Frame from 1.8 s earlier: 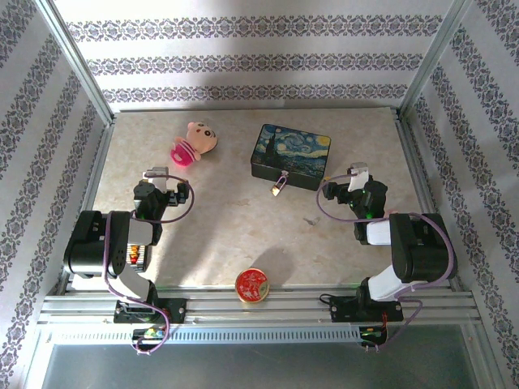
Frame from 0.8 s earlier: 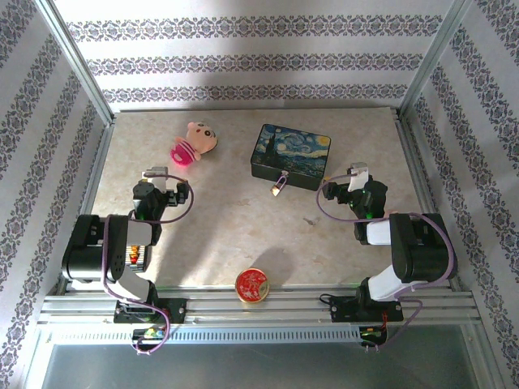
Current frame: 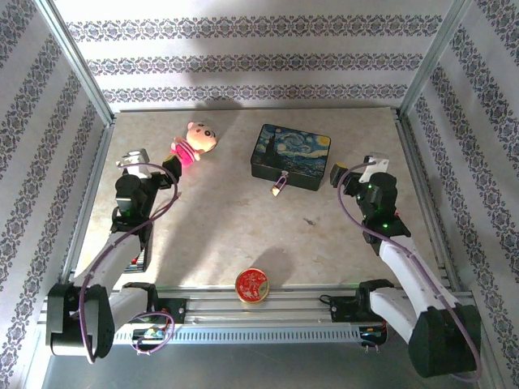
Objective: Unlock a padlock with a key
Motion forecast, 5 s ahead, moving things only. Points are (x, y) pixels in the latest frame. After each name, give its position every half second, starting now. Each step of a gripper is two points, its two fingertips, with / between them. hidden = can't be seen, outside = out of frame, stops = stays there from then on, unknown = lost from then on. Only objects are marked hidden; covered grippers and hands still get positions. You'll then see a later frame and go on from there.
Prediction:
small silver key: (310, 221) (310, 221) hidden hidden hidden hidden hidden hidden hidden hidden (265, 201)
robot's left gripper: (146, 158)/(173, 153) (187, 171)/(212, 170) (193, 181)/(216, 176) (195, 181)/(218, 177) (196, 178)/(219, 175) (195, 178)/(218, 175) (192, 176)/(215, 173) (191, 176)/(214, 173) (191, 182)/(215, 178) (218, 176)/(231, 175) (247, 188)/(255, 189)
robot's right gripper: (338, 163)/(367, 168) (311, 200)/(342, 203) (303, 218)/(332, 218) (300, 224)/(321, 222) (309, 223)/(321, 221) (307, 222)/(317, 221) (307, 224)/(315, 223) (310, 222)/(311, 222) (303, 218)/(303, 218) (285, 206)/(285, 206) (269, 197)/(269, 197)

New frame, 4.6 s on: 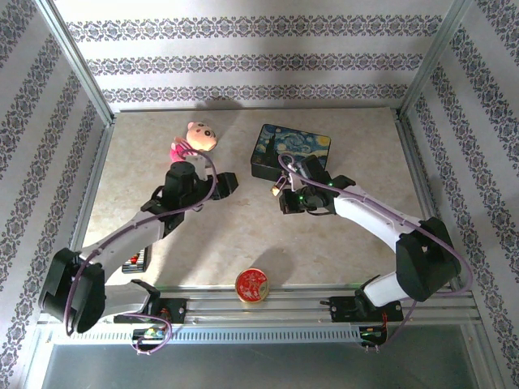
small silver key: hidden (265, 201) (264, 201) (269, 190) (268, 185) (267, 183) (266, 183) (265, 184) (264, 184) (264, 184) (271, 183)
robot's left gripper: (227, 178)/(239, 177) (248, 188)/(256, 191) (254, 193)/(261, 200) (252, 197)/(258, 204) (258, 189)/(261, 194) (262, 188)/(265, 193) (269, 184)/(271, 189) (271, 187)/(272, 189) (270, 185)/(271, 187) (268, 186)/(268, 186) (263, 185)/(263, 185)
robot's right gripper: (281, 204)/(281, 204) (268, 198)/(268, 198) (266, 199)/(266, 199) (270, 188)/(270, 188) (270, 182)/(270, 182) (269, 181)/(269, 181) (267, 182)/(267, 182) (267, 182)/(267, 182) (266, 183)/(266, 183) (266, 183)/(266, 183) (275, 178)/(279, 180)

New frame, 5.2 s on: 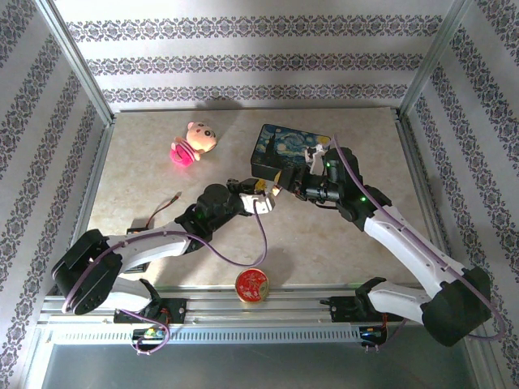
small silver key: (273, 182) (268, 182) (265, 182) (264, 181) (270, 179) (272, 177) (267, 172) (263, 167) stops
robot's left gripper: (264, 181)/(264, 181) (269, 178)/(269, 178) (266, 178)/(266, 178) (264, 177)/(264, 178) (257, 172)/(268, 195) (228, 154)/(246, 167) (248, 165)/(256, 166) (255, 162)/(259, 162) (257, 162)/(260, 162) (259, 166)/(260, 166) (260, 164)/(261, 164)
robot's right gripper: (274, 179)/(279, 182) (267, 181)/(272, 184) (263, 180)/(266, 183) (262, 181)/(262, 181) (273, 178)/(273, 178) (275, 174)/(275, 174) (270, 170)/(270, 170) (266, 167)/(266, 167) stops

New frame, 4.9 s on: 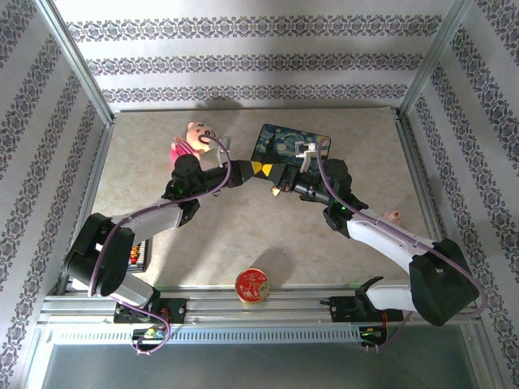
small silver key: (260, 167) (260, 169) (257, 174) (255, 180) (255, 182) (255, 182) (257, 180) (294, 167) hidden hidden hidden
robot's left gripper: (260, 165)/(261, 164) (261, 164)/(261, 164) (254, 163)/(254, 163) (254, 177)/(254, 177) (253, 177)/(253, 177) (253, 176)/(253, 176) (243, 161)/(254, 174) (220, 144)/(244, 151) (236, 151)/(259, 152) (248, 148)/(272, 149) (253, 153)/(269, 153)
robot's right gripper: (264, 167)/(264, 167) (263, 166)/(264, 167) (271, 167)/(275, 165) (258, 185)/(261, 180) (252, 189)/(253, 185) (252, 187)/(253, 186) (258, 183)/(258, 183) (292, 170)/(292, 170) (332, 174)/(332, 174) (335, 169)/(335, 169) (327, 164)/(327, 164)

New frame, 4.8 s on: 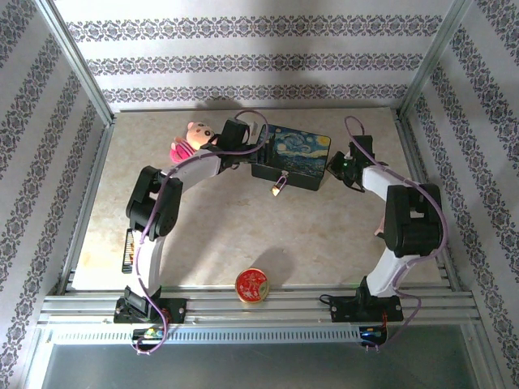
Starry Night tin box: (290, 156) (278, 157) (250, 172) stops
brass padlock: (278, 187) (274, 189) (261, 203) (258, 204) (258, 204) hidden hidden hidden hidden hidden hidden
robot's left gripper: (250, 150)/(271, 150) (245, 160)/(258, 159) (216, 183)/(231, 179) (205, 184)/(226, 177) (222, 204)/(245, 199) (240, 201)/(266, 198) (237, 202)/(262, 198) (238, 204)/(260, 200) (239, 208)/(260, 204) (245, 203)/(266, 200) (242, 207)/(260, 205)
robot's right gripper: (331, 166)/(331, 166) (317, 161)/(317, 161) (289, 168)/(289, 168) (293, 167)/(293, 167) (313, 185)/(313, 185) (320, 194)/(320, 194) (321, 196)/(321, 196) stops

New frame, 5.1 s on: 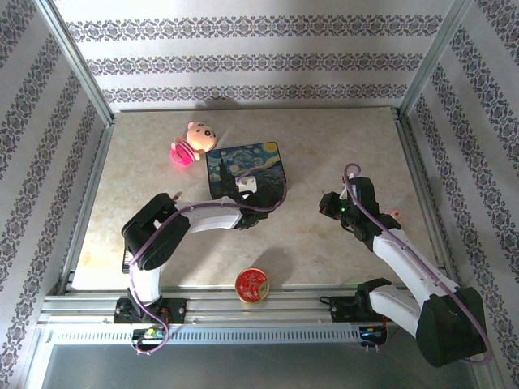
small silver key: (324, 194) (324, 194) (322, 196) (320, 199) (315, 206) (297, 224) (276, 226) (266, 225) stops
robot's left gripper: (243, 206)/(260, 204) (247, 206)/(262, 204) (248, 206)/(261, 204) (249, 208)/(260, 207) (252, 208)/(259, 207) (256, 209)/(263, 207) stops
robot's right gripper: (322, 199)/(322, 199) (322, 199)/(322, 199) (321, 200)/(321, 200) (321, 200)/(321, 200) (315, 210)/(315, 210) (296, 227)/(296, 227) (278, 232)/(278, 232) (265, 227)/(265, 227) stops

